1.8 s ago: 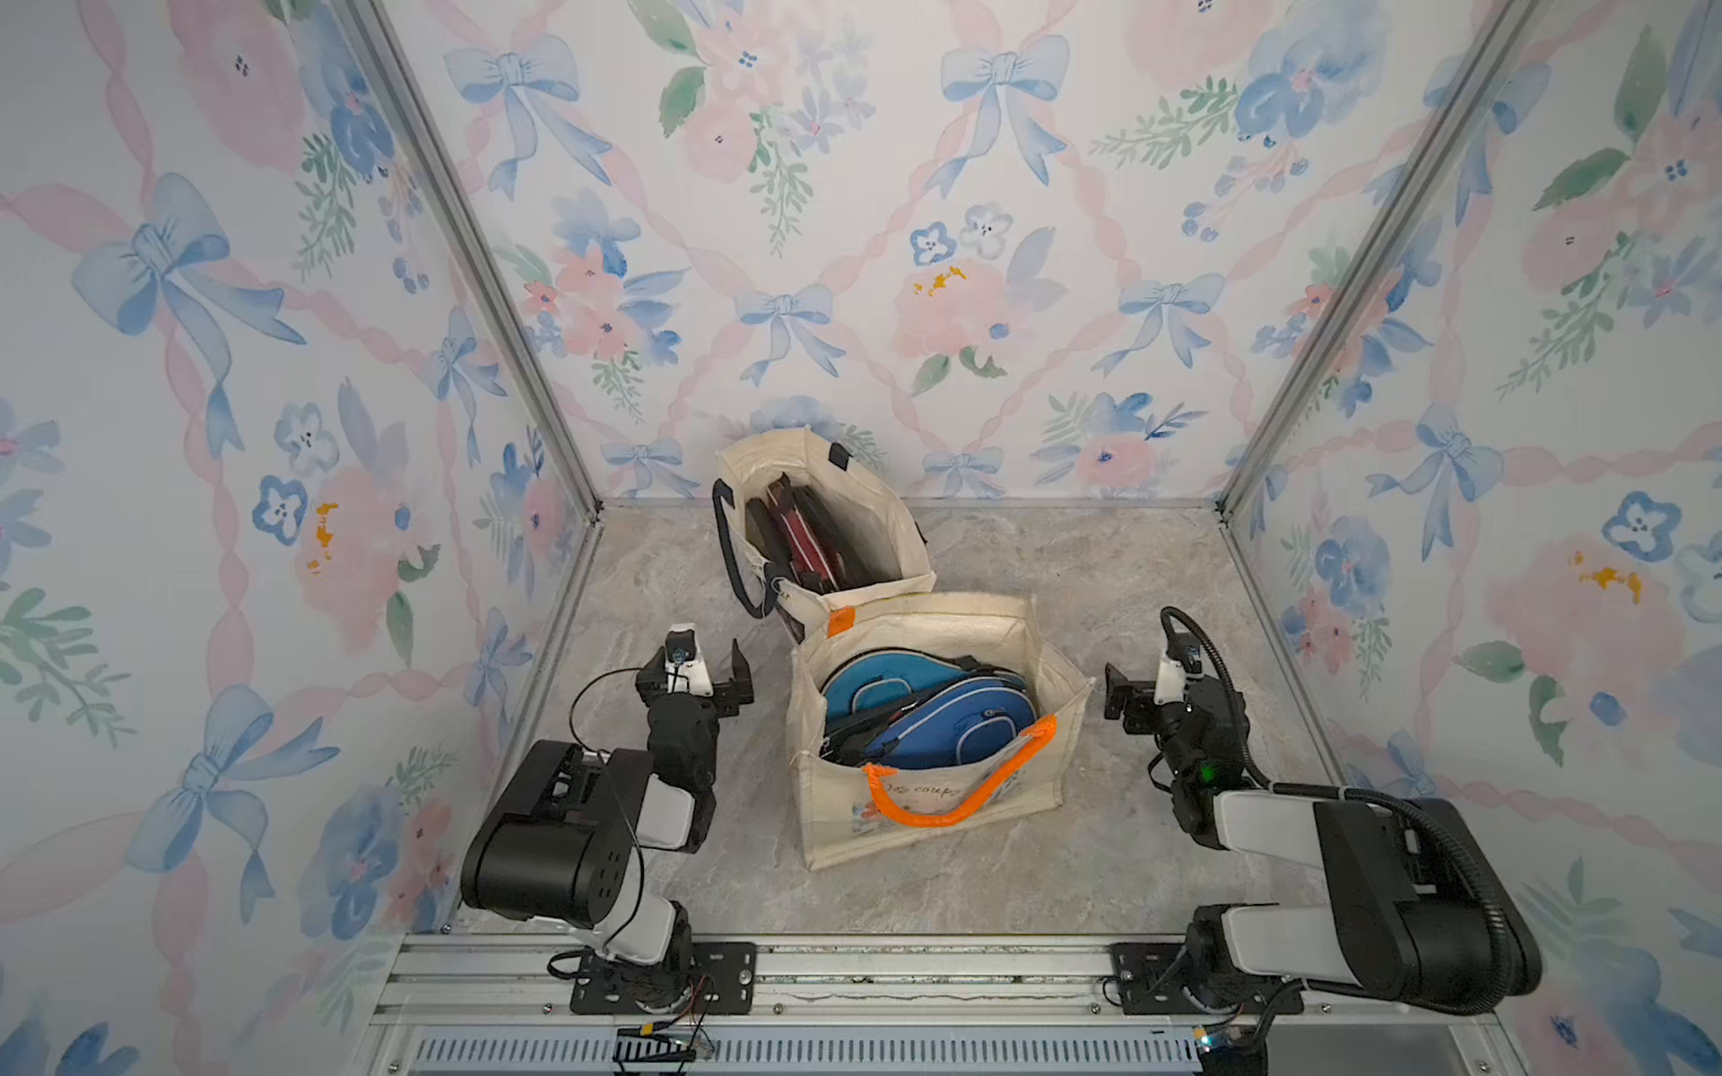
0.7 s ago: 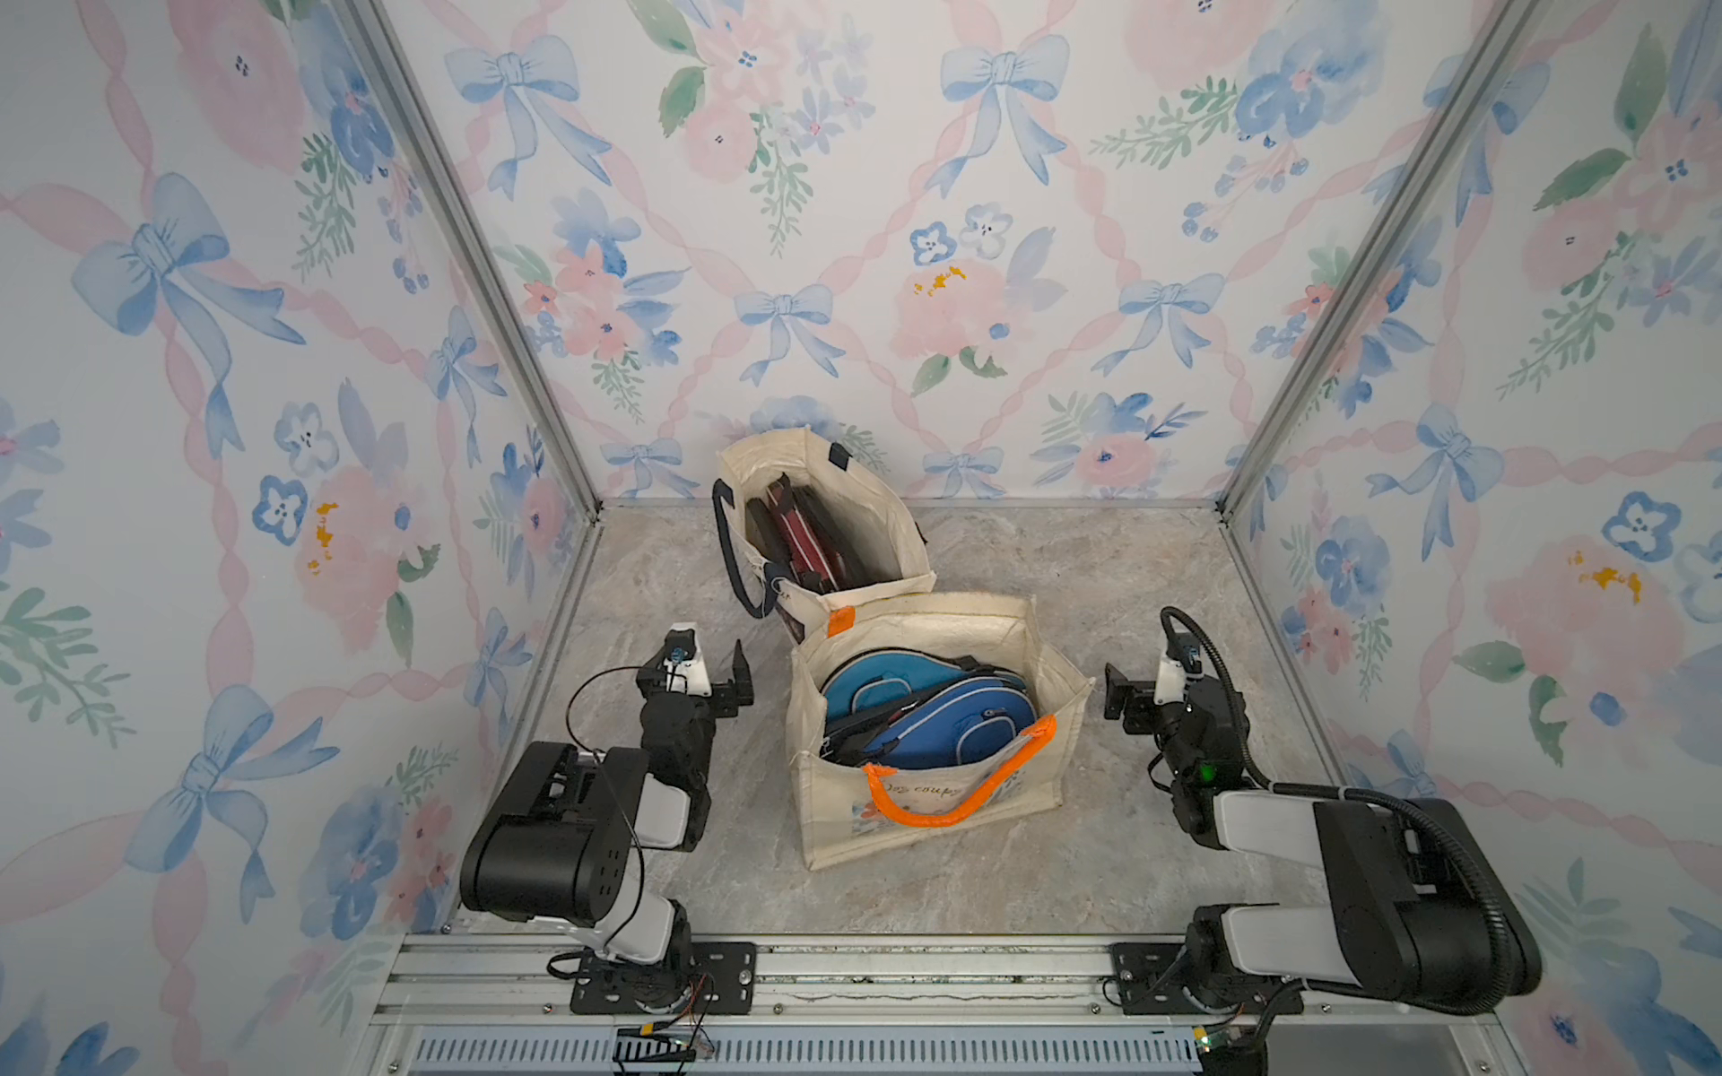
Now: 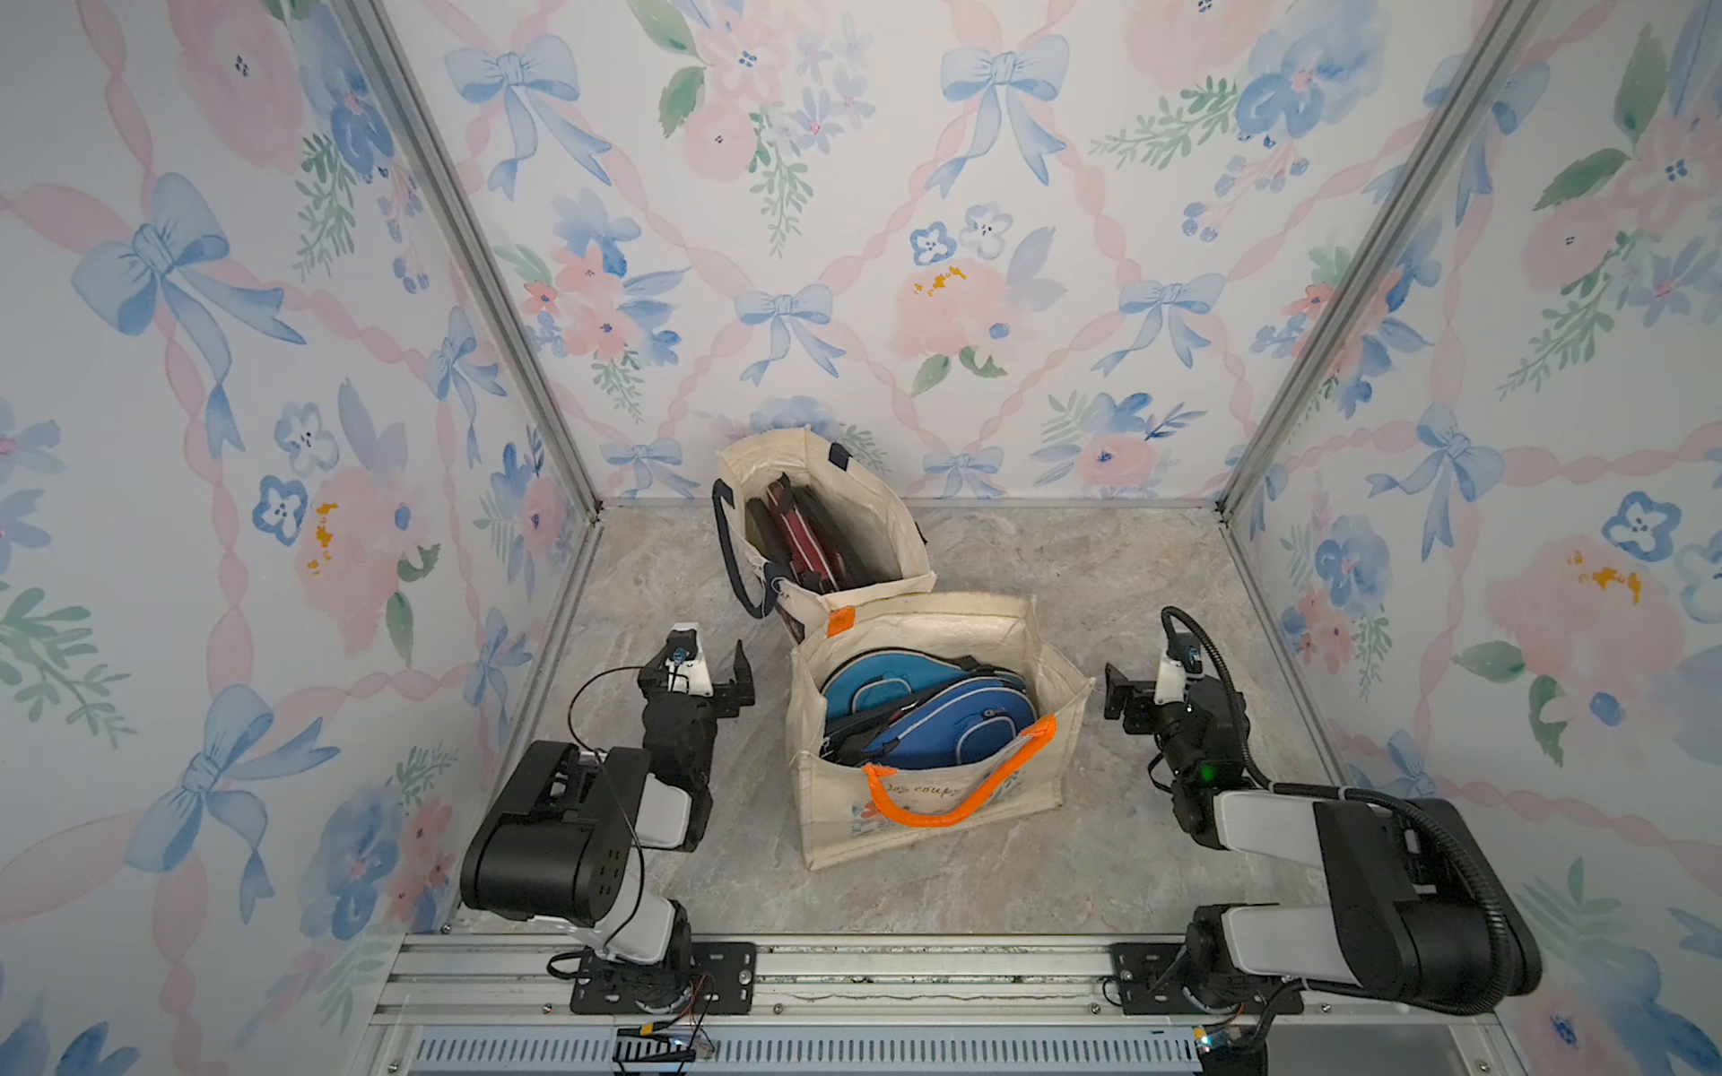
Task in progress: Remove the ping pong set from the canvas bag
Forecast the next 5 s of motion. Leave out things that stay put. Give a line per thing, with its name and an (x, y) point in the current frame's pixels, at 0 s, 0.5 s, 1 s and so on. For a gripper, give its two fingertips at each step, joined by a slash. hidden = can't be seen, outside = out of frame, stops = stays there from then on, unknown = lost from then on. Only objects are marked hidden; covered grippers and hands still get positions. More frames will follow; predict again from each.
canvas bag with navy handles: (821, 543) (821, 543) (821, 543) (821, 543) (819, 543) (813, 543) (783, 546) (734, 550) (674, 557) stops
robot's left gripper: (676, 647)/(743, 646) (653, 604)/(721, 588) (613, 582)/(672, 547) (673, 537)/(730, 512) (738, 565)/(787, 548) (763, 556)/(765, 555) (716, 533)/(718, 532) (632, 531)/(633, 530) (555, 552)/(583, 535) (561, 472)/(629, 453) (856, 475)/(909, 525)
robot's right gripper: (1110, 668)/(1176, 669) (1160, 638)/(1234, 658) (1138, 566)/(1215, 586) (1041, 591)/(1110, 584) (1018, 622)/(1084, 607) (1019, 639)/(1086, 622) (1012, 658)/(1079, 635) (1008, 661)/(1074, 636) (1006, 659)/(1073, 633) (1017, 641)/(1087, 620) (1040, 630)/(1110, 621)

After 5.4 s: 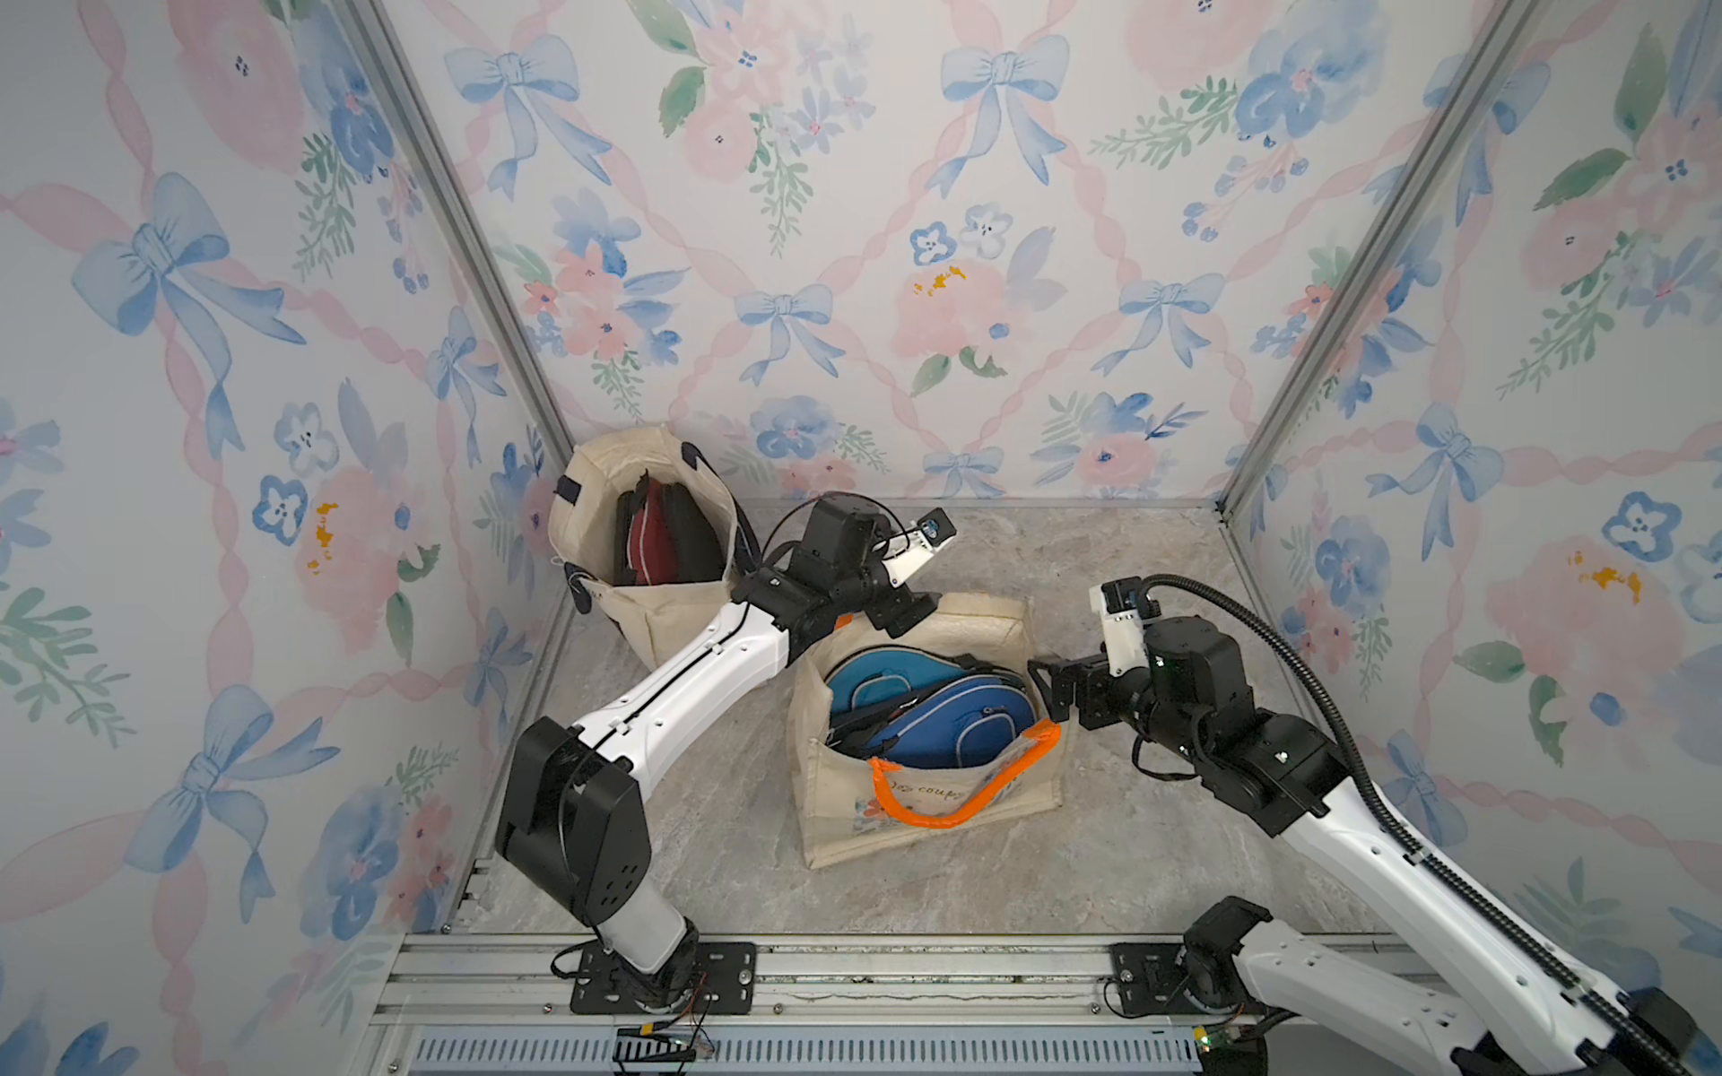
canvas bag with orange handles: (931, 726) (931, 726) (931, 726) (912, 683) (891, 638) (888, 628) (889, 628) (892, 630) (893, 632) (887, 624) (880, 618)
royal blue paddle case: (955, 729) (955, 729) (955, 729) (939, 702) (919, 648) (916, 636) (918, 635) (921, 635) (923, 635) (924, 621) (923, 606)
teal paddle case: (896, 691) (899, 691) (901, 691) (885, 656) (869, 617) (866, 609) (867, 608) (870, 608) (872, 608) (868, 599) (862, 591)
black paddle case: (915, 710) (917, 710) (920, 710) (907, 675) (891, 625) (889, 615) (892, 613) (894, 613) (896, 613) (893, 606) (888, 599)
robot's left gripper: (902, 542)/(938, 598) (900, 565)/(931, 618) (919, 612)/(920, 614) (898, 556)/(900, 558) (867, 526)/(869, 526) (871, 526)/(873, 527) (844, 488)/(886, 513) (850, 510)/(888, 541) (867, 538)/(868, 540) (872, 503)/(874, 504) (871, 547)/(873, 548)
robot's right gripper: (1031, 665)/(1099, 648) (1034, 702)/(1100, 681) (1037, 701)/(1103, 681) (1013, 669)/(1079, 651) (992, 630)/(1051, 630) (993, 628)/(1002, 631) (999, 636)/(1001, 636) (1000, 640)/(1002, 640) (1001, 640)/(1003, 640) (992, 602)/(994, 603) (988, 587)/(990, 587)

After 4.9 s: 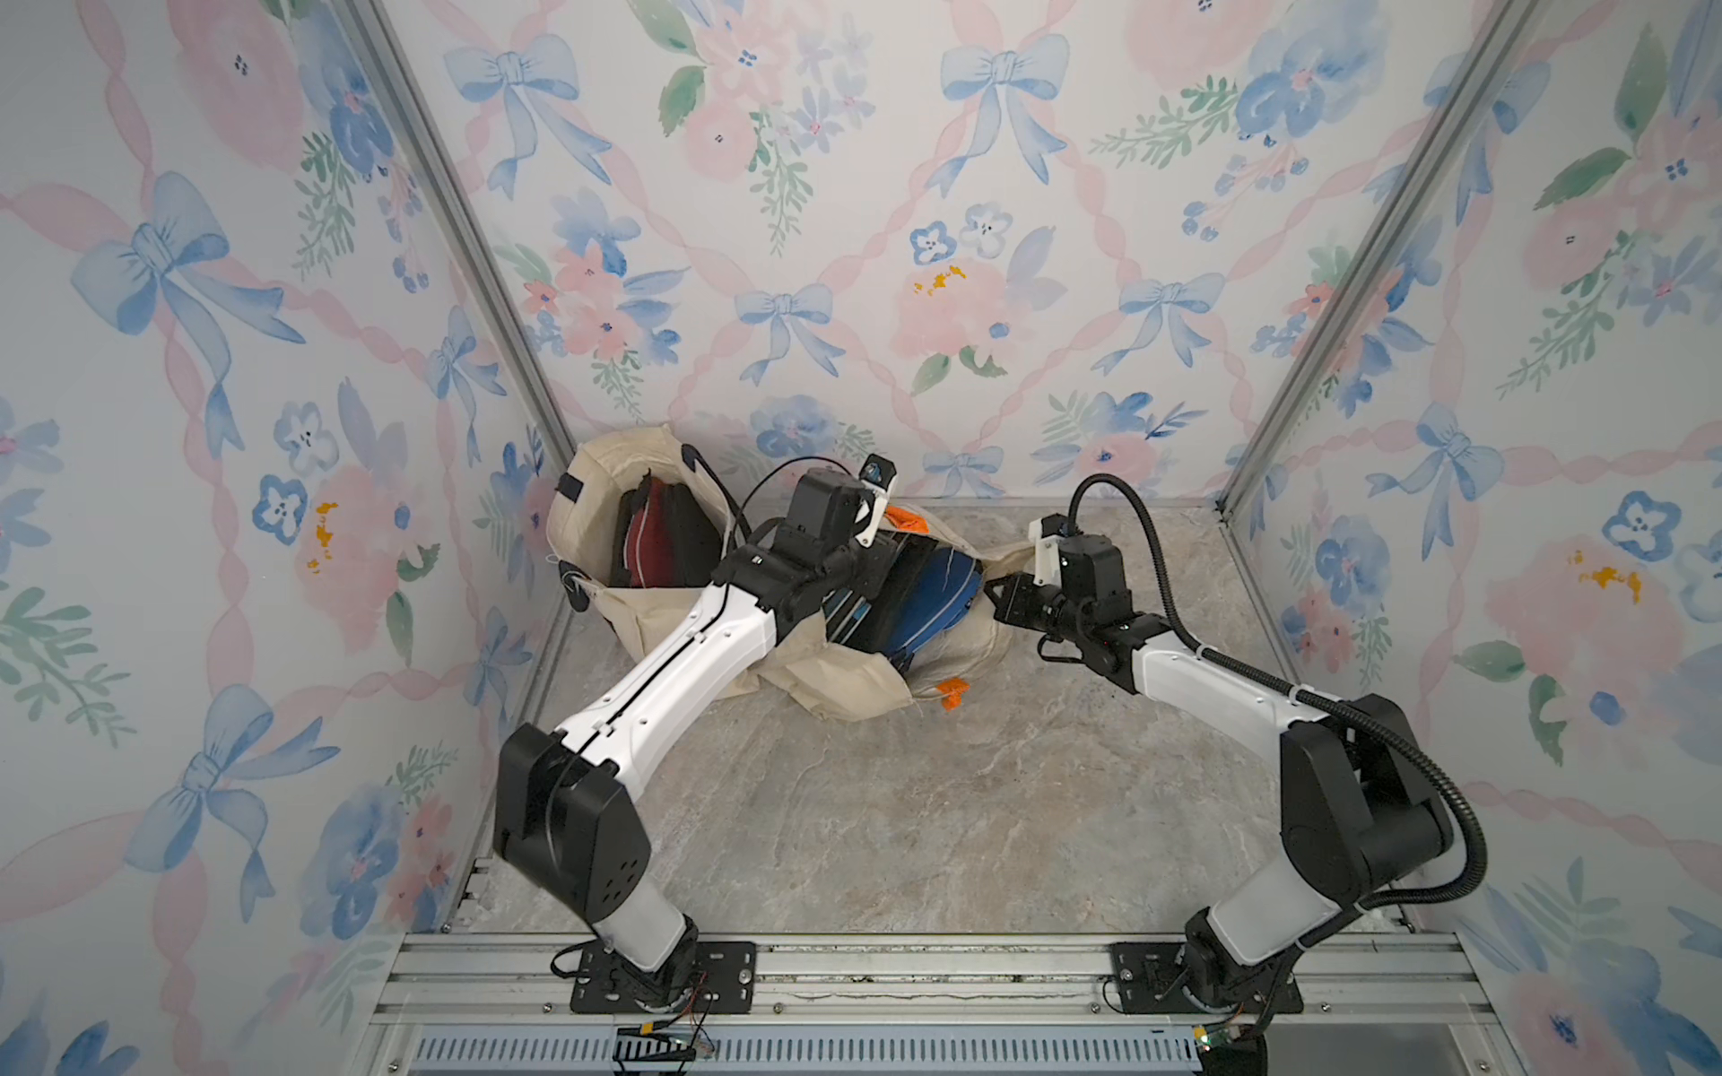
canvas bag with orange handles: (880, 616) (887, 643) (890, 656) (889, 659) (888, 662) (890, 665) (891, 670) (900, 668) (909, 667) stops
royal blue paddle case: (926, 605) (929, 638) (936, 656) (939, 659) (942, 662) (945, 665) (948, 669) (964, 660) (979, 651) (984, 634) (1010, 614)
teal paddle case: (864, 589) (873, 609) (883, 617) (888, 619) (894, 622) (897, 627) (902, 632) stops
black paddle case: (891, 597) (900, 620) (910, 632) (914, 635) (918, 638) (921, 643) (926, 648) (934, 641) stops
robot's left gripper: (876, 540)/(878, 541) (877, 564)/(879, 565) (891, 565)/(893, 565) (897, 568)/(898, 569) (902, 571)/(904, 572) (906, 572)/(908, 573) (920, 583)/(922, 584) (917, 579)/(919, 580) (905, 571)/(906, 571) (892, 567)/(893, 567) (885, 560)/(887, 561)
robot's right gripper: (990, 588)/(992, 588) (987, 589)/(1023, 599) (1002, 621)/(1042, 630) (942, 665)/(976, 681) (936, 677)/(963, 703) (935, 682)/(959, 711) (934, 670)/(953, 699) (946, 669)/(955, 683) (972, 671)/(986, 681) (989, 652)/(1008, 656) (1012, 630)/(1033, 629)

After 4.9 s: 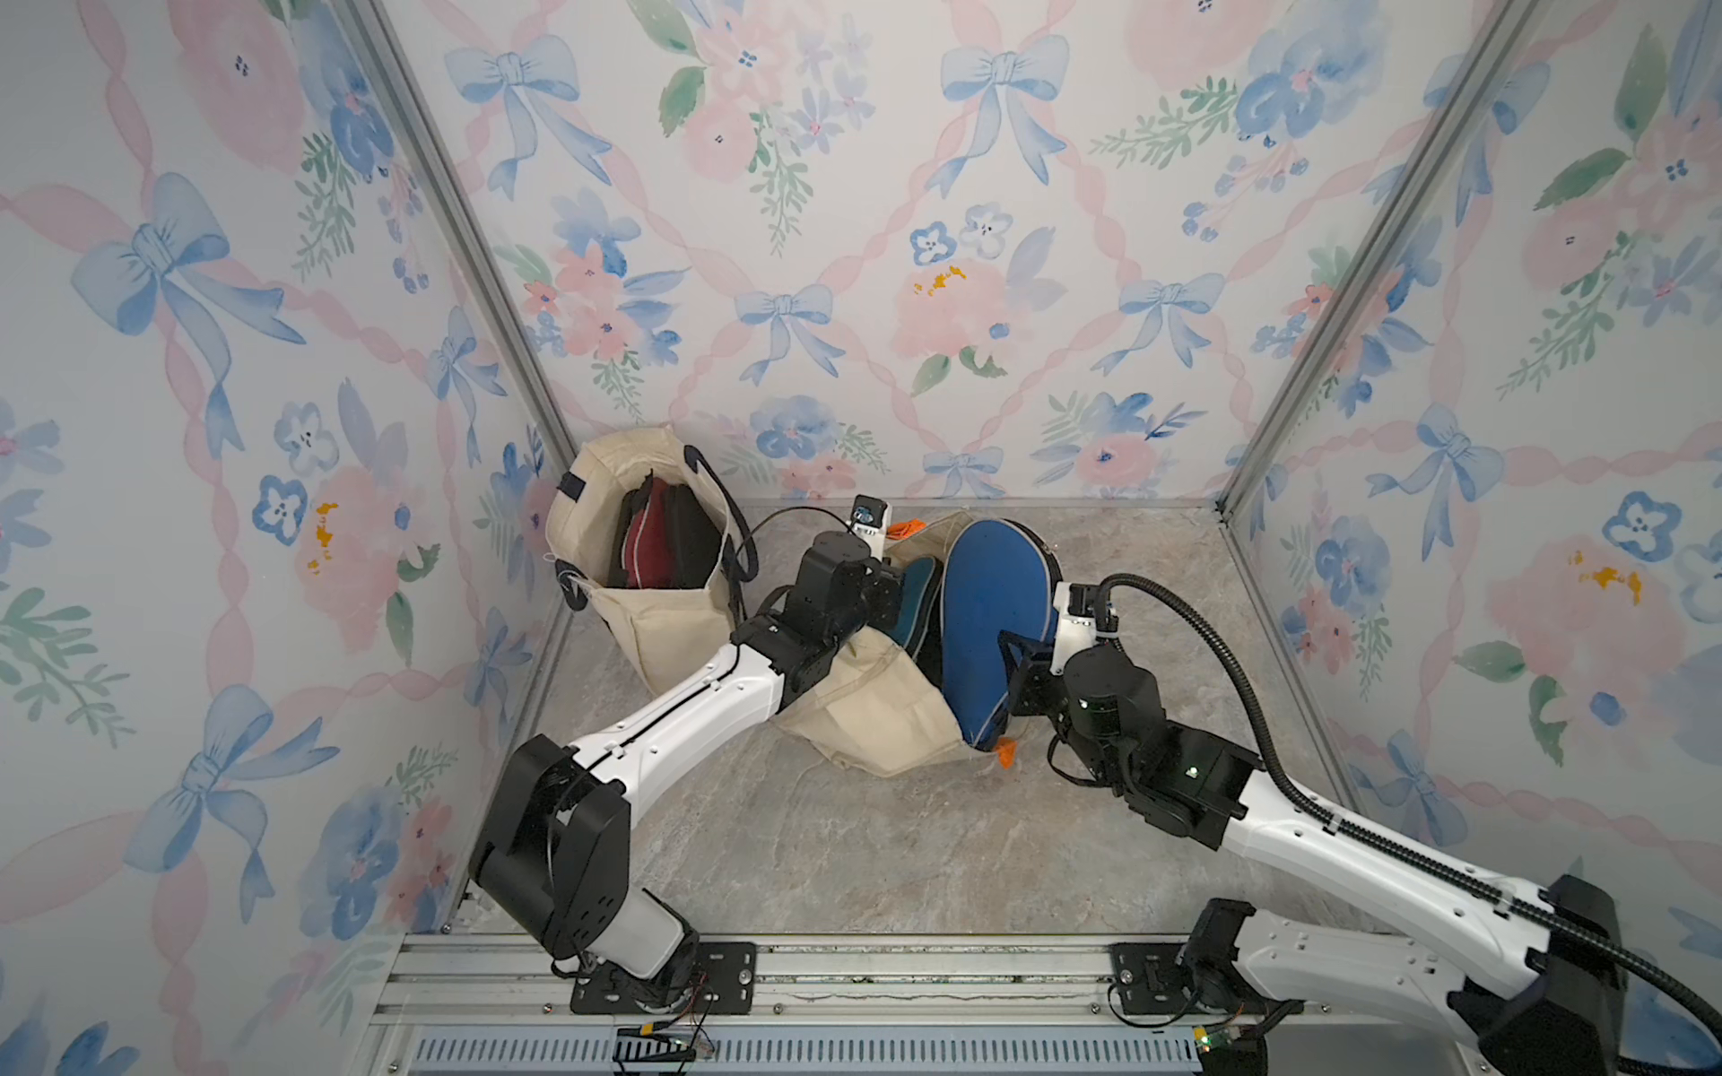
royal blue paddle case: (998, 624) (1041, 586) (1107, 510) (1103, 509) (1127, 525) (1130, 557) (1144, 570) stops
robot's right gripper: (1005, 636)/(1025, 636) (1049, 604)/(1072, 601) (1135, 526)/(1163, 524) (1080, 522)/(1097, 511) (1110, 530)/(1123, 518) (1114, 562)/(1124, 550) (1131, 572)/(1141, 561) (1127, 573)/(1146, 551) (1108, 599)/(1153, 560) (1083, 550)/(1136, 539) (1101, 524)/(1149, 548)

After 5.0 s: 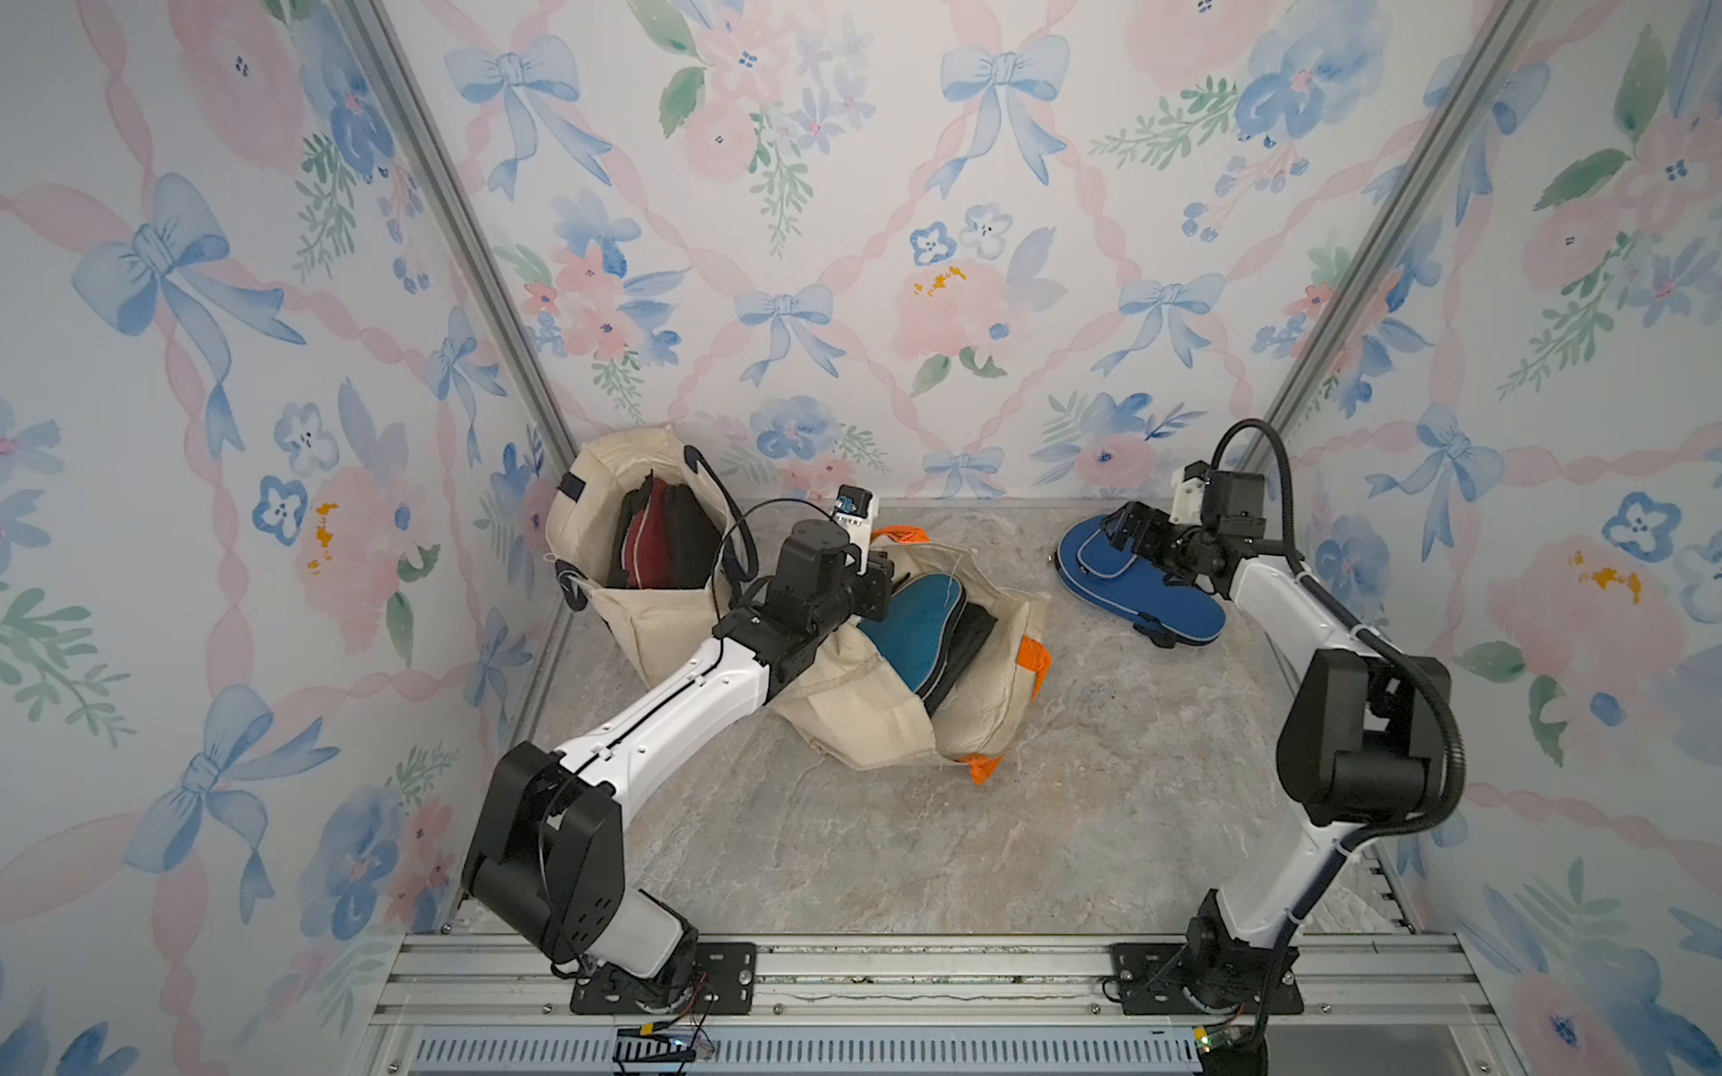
robot's left gripper: (883, 557)/(885, 557) (888, 557)/(889, 558) (897, 562)/(899, 563) (907, 567)/(909, 568) (910, 569)/(912, 569) (914, 572)/(916, 572) stops
robot's right gripper: (1101, 524)/(1149, 548) (1123, 568)/(1165, 618) (1065, 611)/(1120, 653) (964, 659)/(1023, 682) (914, 668)/(959, 694) (900, 669)/(933, 698) (900, 654)/(930, 684) (907, 646)/(940, 672) (909, 639)/(941, 668) (905, 635)/(927, 658) (913, 640)/(921, 648)

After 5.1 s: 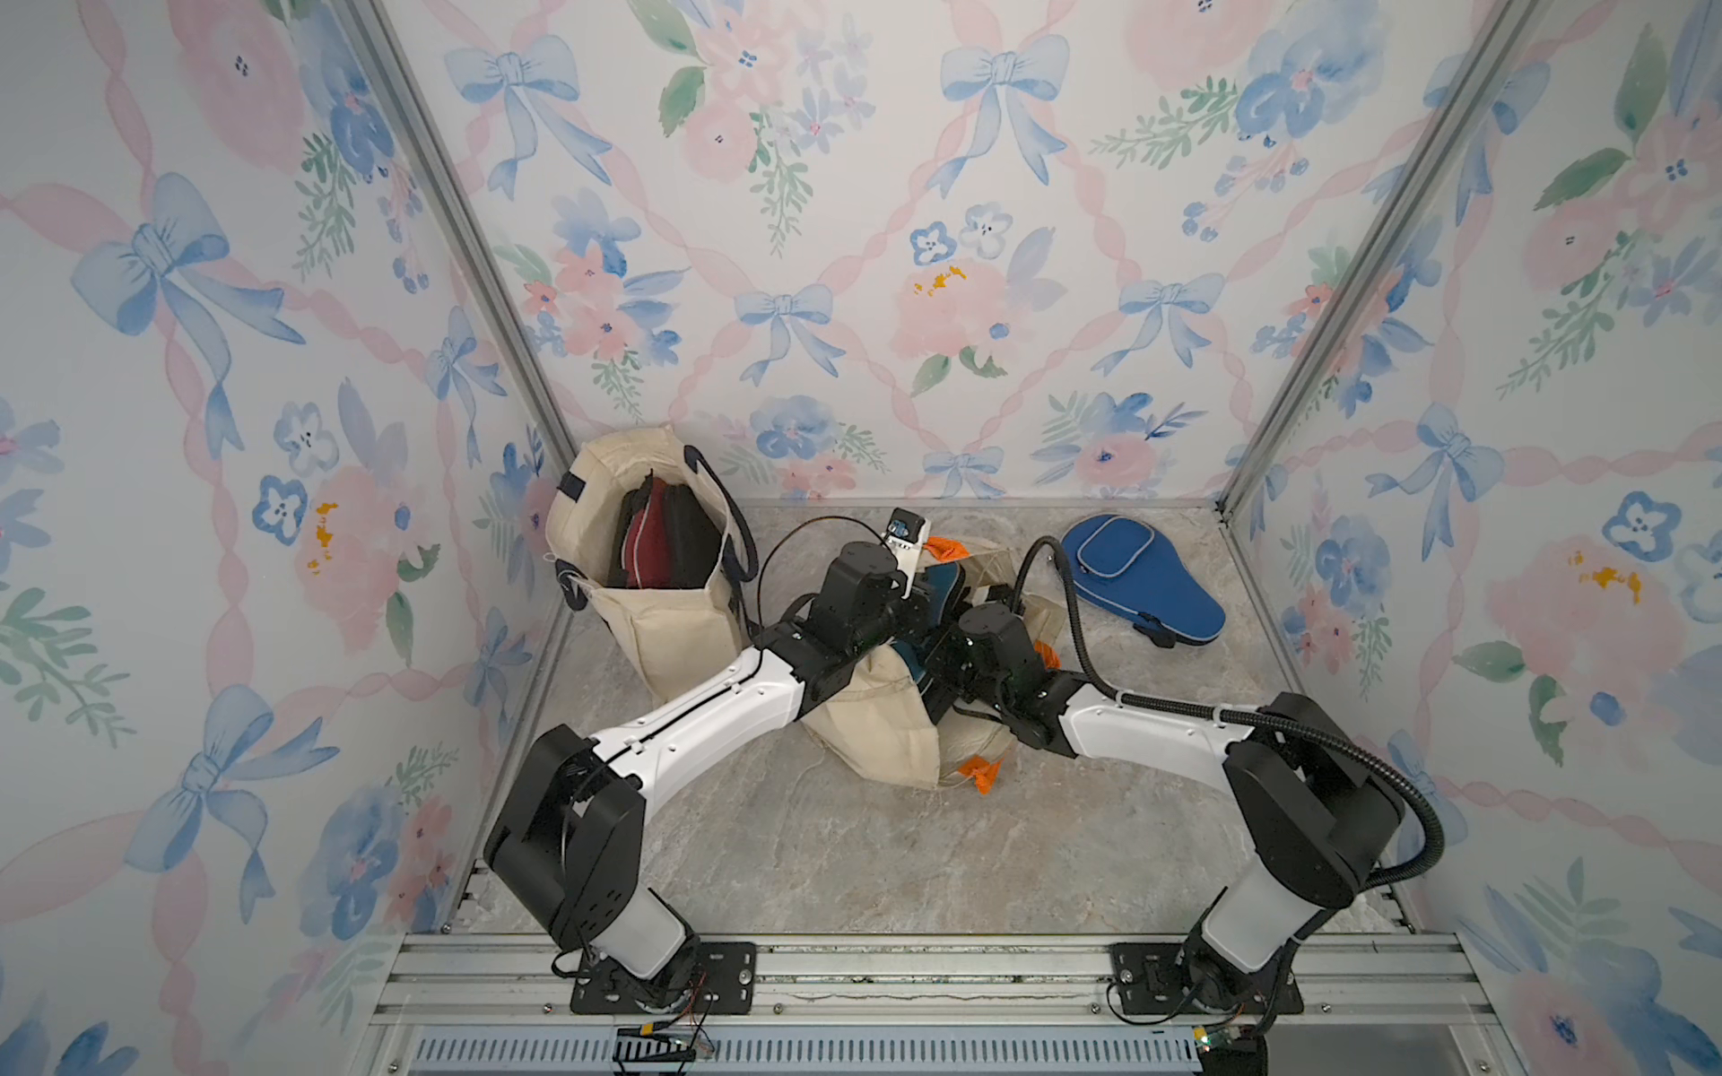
canvas bag with orange handles: (923, 667) (920, 659) (909, 651) (905, 645) stops
teal paddle case: (928, 632) (931, 621) (939, 629) (974, 614) (1018, 589) (1112, 554) (1121, 594) (1105, 625) (1092, 632) (1108, 648) (1141, 672)
black paddle case: (963, 662) (961, 654) hidden hidden (928, 632) stops
robot's left gripper: (924, 579)/(926, 579) (909, 566)/(911, 566) (883, 553)/(884, 554) (869, 549)/(871, 550) stops
robot's right gripper: (913, 638)/(920, 645) (930, 633)/(936, 638) (958, 639)/(963, 641) (990, 623)/(994, 624) (1040, 598)/(1045, 598) (1132, 570)/(1138, 571) (1130, 606)/(1136, 606) (1093, 624)/(1099, 622) (1068, 635)/(1072, 632) (1096, 662)/(1100, 659) (1124, 689)/(1128, 687)

